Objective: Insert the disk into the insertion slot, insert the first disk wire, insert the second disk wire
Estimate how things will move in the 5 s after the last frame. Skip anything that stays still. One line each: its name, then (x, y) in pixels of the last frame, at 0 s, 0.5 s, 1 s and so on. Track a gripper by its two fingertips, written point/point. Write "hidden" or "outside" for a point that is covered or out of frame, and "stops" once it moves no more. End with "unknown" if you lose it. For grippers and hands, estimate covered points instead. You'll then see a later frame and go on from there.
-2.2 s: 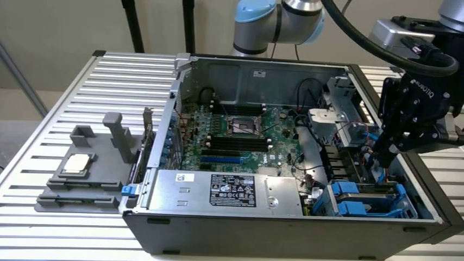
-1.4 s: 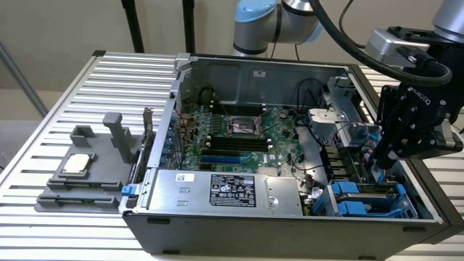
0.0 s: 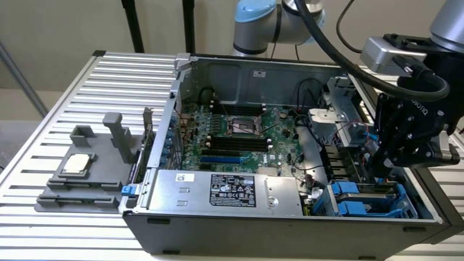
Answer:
gripper: (377, 168)/(378, 171) (378, 174)/(380, 178) (378, 176)/(380, 180) (375, 178)/(377, 182) (373, 177)/(374, 181) (373, 176)/(374, 180) (370, 178)/(372, 182) stops

